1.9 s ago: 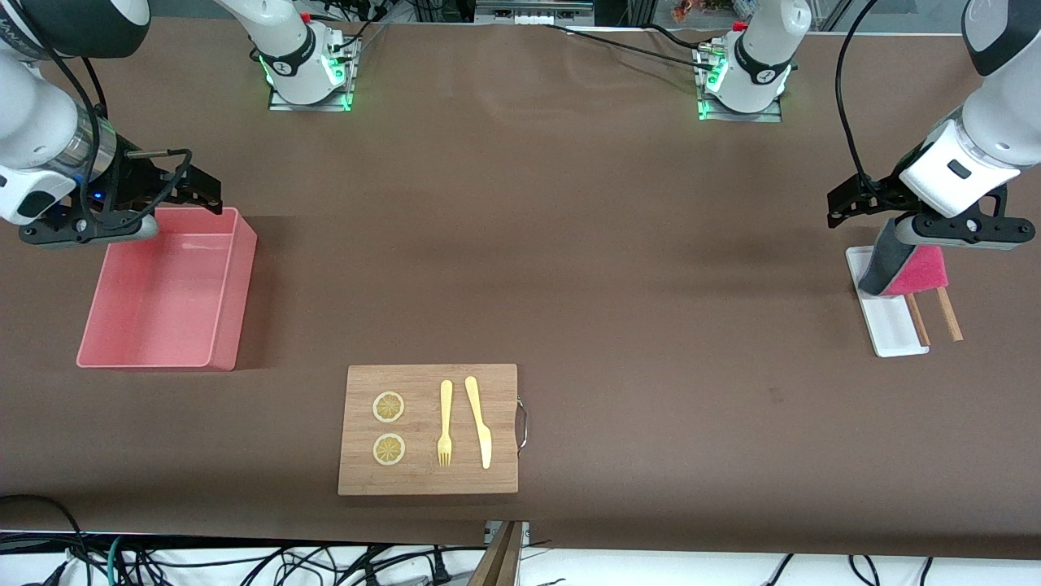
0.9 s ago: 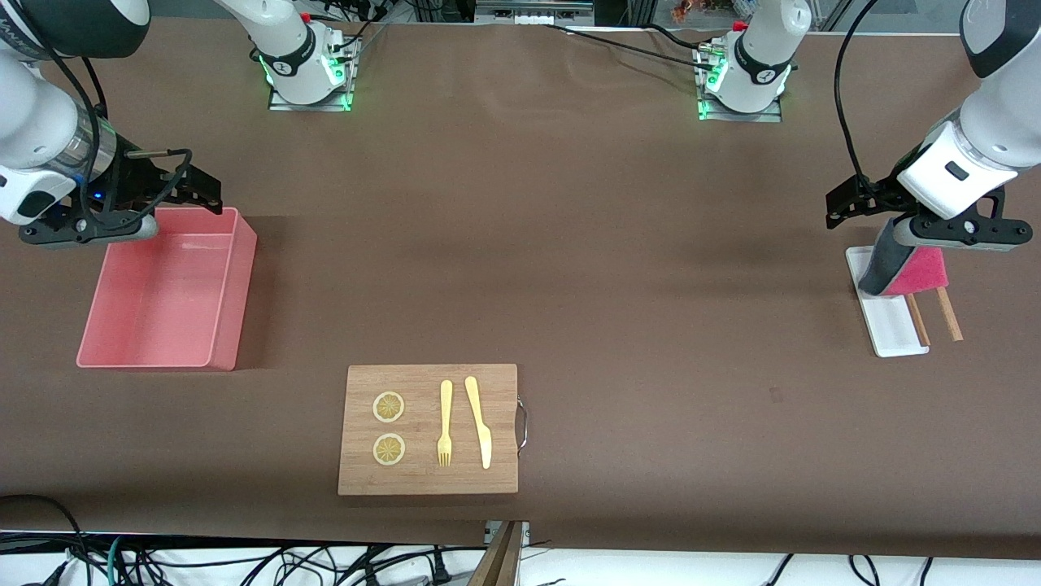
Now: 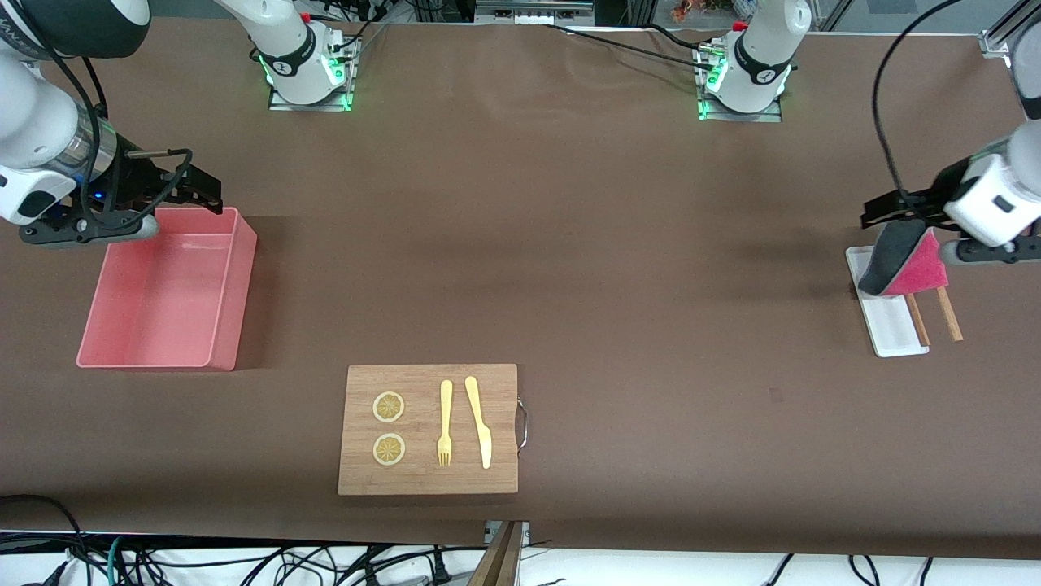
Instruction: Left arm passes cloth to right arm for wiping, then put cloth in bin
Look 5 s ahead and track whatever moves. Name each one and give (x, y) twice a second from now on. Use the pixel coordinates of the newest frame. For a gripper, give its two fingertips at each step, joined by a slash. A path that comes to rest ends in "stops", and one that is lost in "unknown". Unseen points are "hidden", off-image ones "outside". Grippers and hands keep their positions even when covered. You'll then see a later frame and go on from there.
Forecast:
robot's left gripper: (869, 218)/(927, 215) (966, 203)/(1016, 203) (968, 231)/(996, 236) (951, 218)/(973, 239) (954, 210)/(971, 245) (942, 211)/(960, 243) (938, 219)/(959, 250) (932, 212)/(955, 242) (929, 216)/(947, 239) (928, 223)/(938, 235) (933, 229)/(934, 230)

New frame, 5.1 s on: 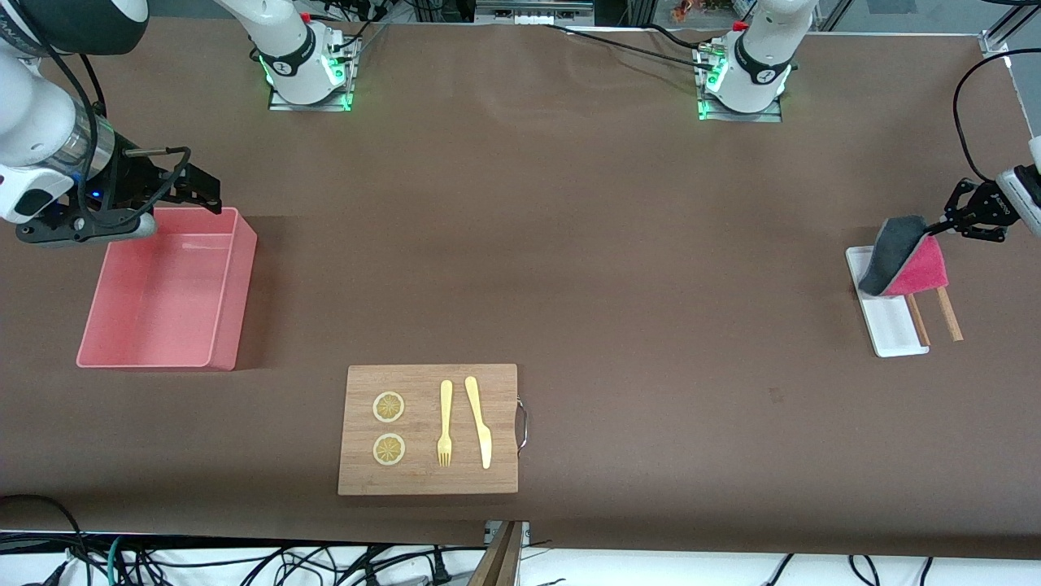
pink and grey cloth: (904, 260) (909, 259) (906, 235) (807, 272) (722, 254) (641, 271) (549, 280) (514, 273) (510, 271) stops
robot's left gripper: (934, 229)/(935, 229) (954, 229)/(954, 229) (959, 222)/(960, 223) (882, 213)/(882, 213) (765, 203)/(766, 204) (675, 224)/(676, 224) (559, 227)/(560, 227) (507, 219)/(508, 219) (489, 215)/(490, 214) (494, 219)/(495, 219) (497, 221)/(498, 221)
robot's right gripper: (155, 215)/(217, 208) (155, 215)/(217, 208) (155, 215)/(217, 208) (155, 215)/(217, 209) (151, 218)/(214, 212) (200, 222)/(255, 194) (354, 227)/(385, 179) (437, 261)/(453, 209) (476, 273)/(489, 222) (488, 274)/(500, 232) (501, 254)/(501, 251)

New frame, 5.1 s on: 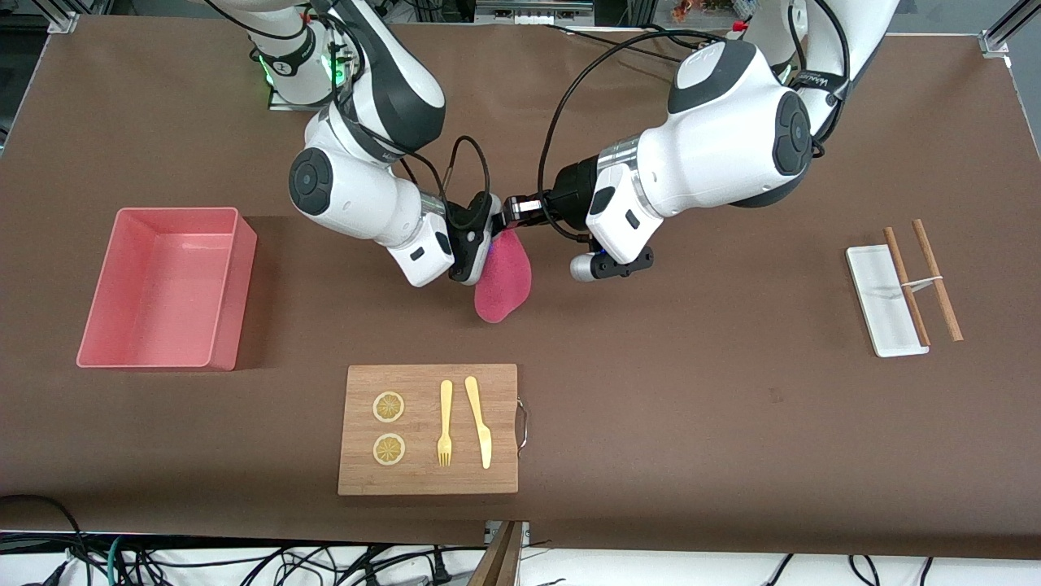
pink and grey cloth: (503, 275) (496, 267) (482, 256) (434, 261) (404, 274) (312, 279) (277, 284) (299, 301) (348, 306) (407, 306) (471, 291)
robot's left gripper: (497, 220)/(497, 220) (489, 214)/(490, 214) (489, 214)/(490, 214) (483, 219)/(508, 219) (544, 238)/(595, 234) (682, 260)/(735, 254) (803, 240)/(870, 243) (854, 225)/(919, 232) (872, 225)/(936, 232) stops
robot's right gripper: (500, 253)/(501, 252) (478, 251)/(478, 250) (456, 245)/(456, 243) (429, 238)/(429, 237) (384, 242)/(384, 241) (289, 249)/(289, 248) (254, 259)/(254, 258) (273, 277)/(274, 276) (352, 274)/(353, 274) (436, 267)/(436, 267) (497, 248)/(498, 248)

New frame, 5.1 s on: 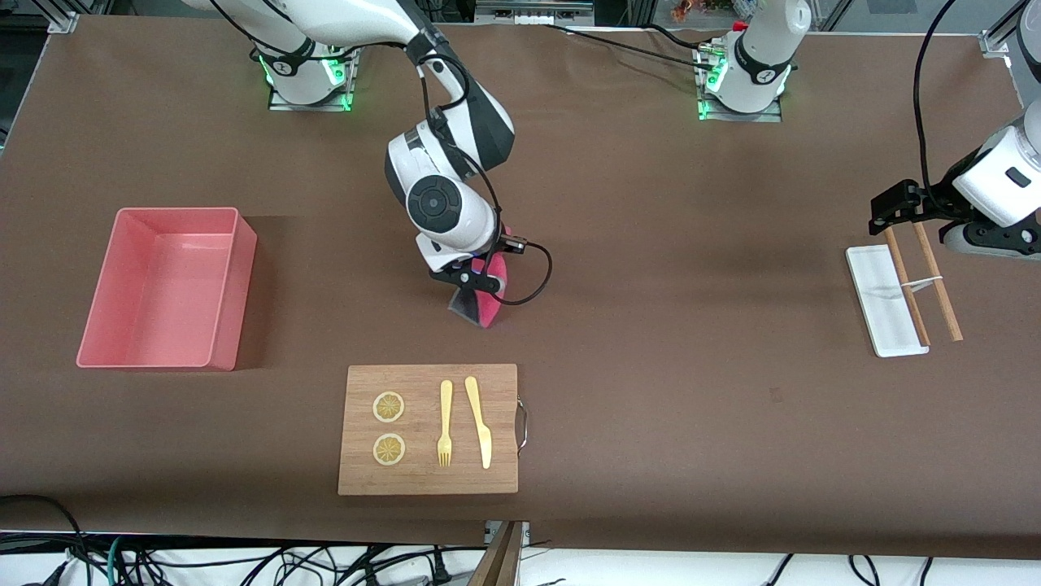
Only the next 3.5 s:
pink and grey cloth: (480, 288) (462, 284) (385, 295) (294, 301) (198, 263) (171, 258) (177, 275) (182, 293)
robot's right gripper: (500, 245)/(501, 245) (443, 258)/(444, 258) (340, 278)/(341, 278) (264, 280)/(265, 280) (177, 232)/(178, 232) (85, 215)/(87, 215) (76, 240)/(119, 240) (69, 198)/(134, 189)

